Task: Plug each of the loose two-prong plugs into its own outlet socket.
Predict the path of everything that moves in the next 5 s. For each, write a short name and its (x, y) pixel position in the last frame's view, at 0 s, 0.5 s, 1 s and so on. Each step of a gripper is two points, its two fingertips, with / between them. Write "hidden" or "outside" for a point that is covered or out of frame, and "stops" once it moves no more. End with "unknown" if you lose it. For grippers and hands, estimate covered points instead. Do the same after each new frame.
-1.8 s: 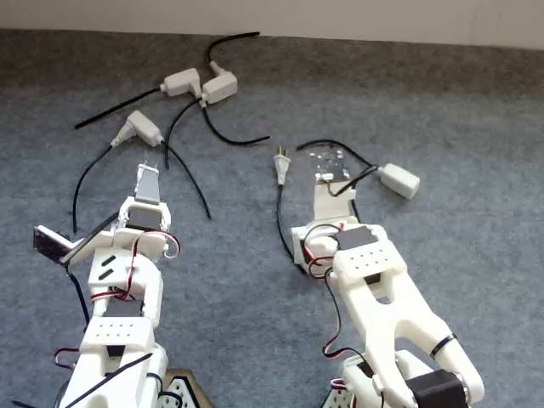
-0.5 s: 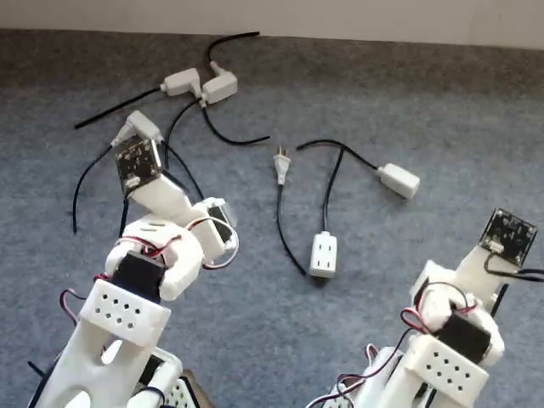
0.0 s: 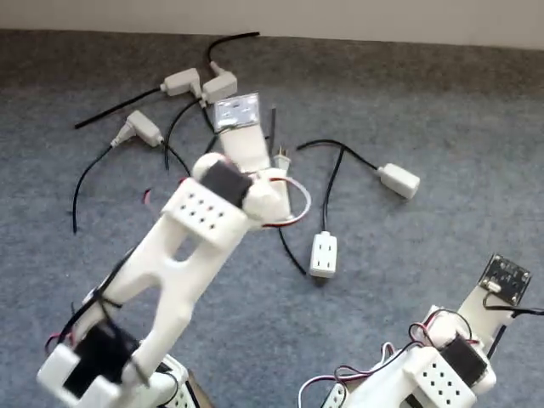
white outlet socket with black cord: (324, 254) (324, 254) (324, 254) (324, 254) (324, 254) (324, 254) (321, 251) (297, 232) (239, 214) (228, 223) (226, 225)
left gripper: (260, 201)/(272, 202) (278, 212)/(289, 217) (303, 239)/(314, 245) (203, 225)/(214, 228) (130, 217)/(142, 218) (131, 221)/(143, 223) (133, 224)/(144, 225) (132, 224)/(144, 225) (131, 224)/(143, 225) (125, 224)/(137, 224) (124, 224)/(136, 224)
right gripper: (437, 325)/(456, 336) (439, 345)/(457, 359) (443, 354)/(460, 369) (408, 309)/(432, 318) (364, 272)/(394, 277) (315, 257)/(345, 265) (307, 252)/(335, 256) (285, 232)/(310, 236) (228, 213)/(251, 221) (216, 222)/(241, 230) (223, 160)/(252, 169)

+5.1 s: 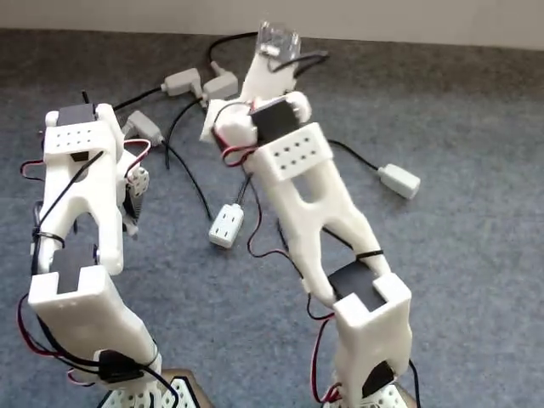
white two-prong plug with black cord: (129, 226) (199, 232) (205, 225) (214, 227) (216, 230) (213, 231) stops
left gripper: (124, 224)/(136, 224) (195, 233)/(207, 229) (199, 226)/(210, 226) (210, 224)/(223, 227) (212, 226)/(224, 229) (208, 227)/(221, 229) (205, 228)/(218, 228) (205, 228)/(217, 227) (206, 228)/(218, 225) (207, 228)/(218, 225) (207, 228)/(215, 234)
right gripper: (225, 145)/(256, 154) (358, 127)/(388, 135) (392, 179)/(416, 192) (394, 194)/(416, 207) (393, 196)/(416, 209) stops

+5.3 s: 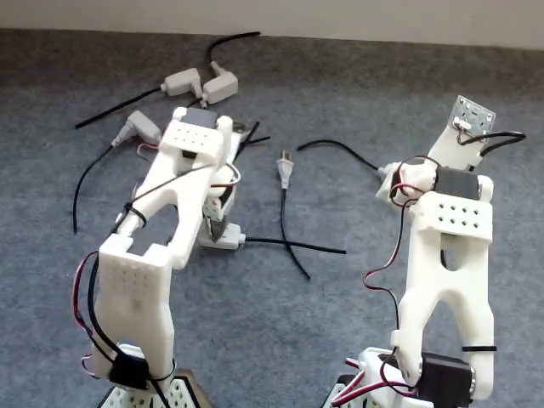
white outlet socket with black cord: (221, 236) (222, 234) (222, 234) (222, 234) hidden hidden (190, 112) (193, 115) (198, 119) stops
white two-prong plug with black cord: (209, 231) (208, 228) (202, 233) (212, 235) hidden hidden hidden hidden hidden (221, 132) (221, 132)
left gripper: (207, 229)/(215, 241) (207, 231)/(218, 223) (202, 234)/(200, 248) (212, 228)/(212, 242) (204, 184)/(210, 196) (179, 130)/(187, 137) (167, 112)/(186, 118) (147, 120)/(174, 125) (115, 129)/(146, 130) (108, 173)/(141, 170) (123, 214)/(153, 205)
right gripper: (391, 198)/(414, 211) (391, 198)/(414, 211) (391, 198)/(414, 211) (391, 198)/(414, 211) (391, 198)/(414, 211) (391, 198)/(414, 211) (391, 198)/(414, 211) (401, 189)/(427, 199) (418, 173)/(448, 178) (412, 174)/(442, 167) (394, 189)/(417, 171)

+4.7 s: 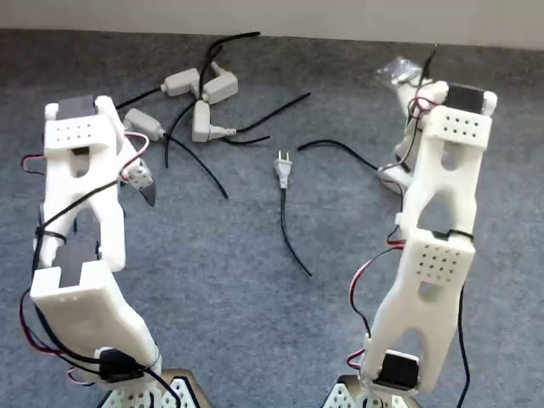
white outlet socket with black cord: (399, 180) (398, 182) (391, 197) (382, 216) (381, 219) (371, 216) (315, 217) (241, 230) (228, 234) stops
left gripper: (121, 212)/(153, 207) (125, 215)/(154, 204) (127, 215)/(155, 202) (129, 213)/(156, 201) (129, 212)/(156, 201) (129, 213)/(156, 201) (122, 215)/(148, 201) (94, 221)/(115, 202) (88, 222)/(109, 202) stops
right gripper: (396, 185)/(422, 167) (392, 191)/(413, 174) (385, 207)/(405, 190) (377, 226)/(397, 210) (375, 230)/(394, 214) (363, 226)/(384, 212) (304, 222)/(328, 217) (229, 232)/(254, 232) (210, 234)/(243, 236) (221, 164)/(253, 163) (271, 168)/(299, 167)

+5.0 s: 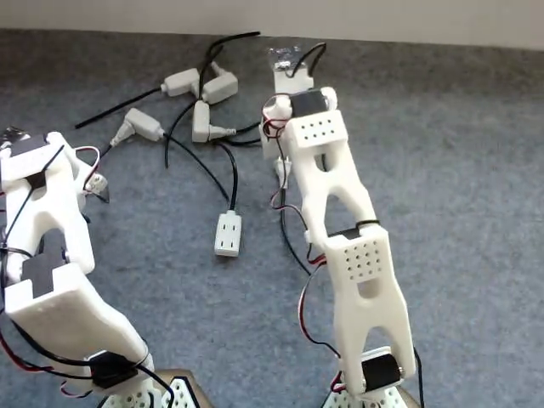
white two-prong plug with black cord: (283, 170) (282, 171) (281, 173) (282, 178) (283, 178) (288, 178) (287, 178) hidden hidden (313, 226) hidden
left gripper: (88, 222)/(109, 202) (88, 222)/(109, 202) (88, 222)/(109, 202) (88, 222)/(109, 202) (88, 222)/(109, 202) (88, 222)/(109, 202) (94, 218)/(115, 200) (118, 210)/(142, 197) (167, 192)/(195, 187) (230, 158)/(258, 159) (255, 183)/(283, 196)
right gripper: (271, 168)/(299, 167) (272, 173)/(296, 171) (272, 178)/(294, 176) (271, 182)/(291, 181) (274, 183)/(292, 181) (280, 179)/(296, 178) (266, 168)/(280, 166) (250, 173)/(264, 166) (273, 209)/(285, 199) (303, 230)/(315, 219) (288, 240)/(299, 230)

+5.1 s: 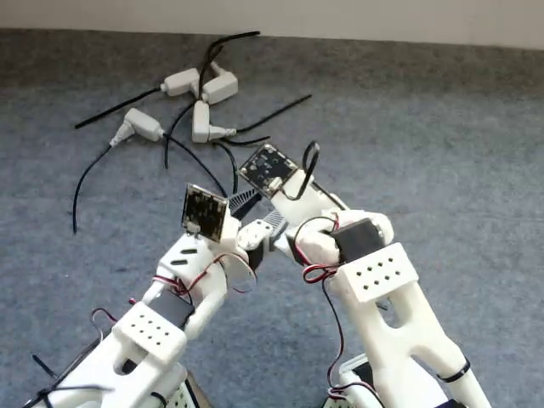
left gripper: (258, 190)/(286, 207) (257, 179)/(284, 196) (253, 179)/(282, 190) (145, 171)/(174, 165) (88, 192)/(115, 178) (86, 201)/(112, 186) (88, 202)/(114, 186) stops
right gripper: (282, 241)/(293, 231) (287, 233)/(298, 223) (290, 230)/(301, 220) (276, 219)/(289, 213) (244, 211)/(260, 208) (226, 221)/(241, 218) (225, 227)/(240, 226) (222, 229)/(238, 229) (221, 231)/(236, 230) stops

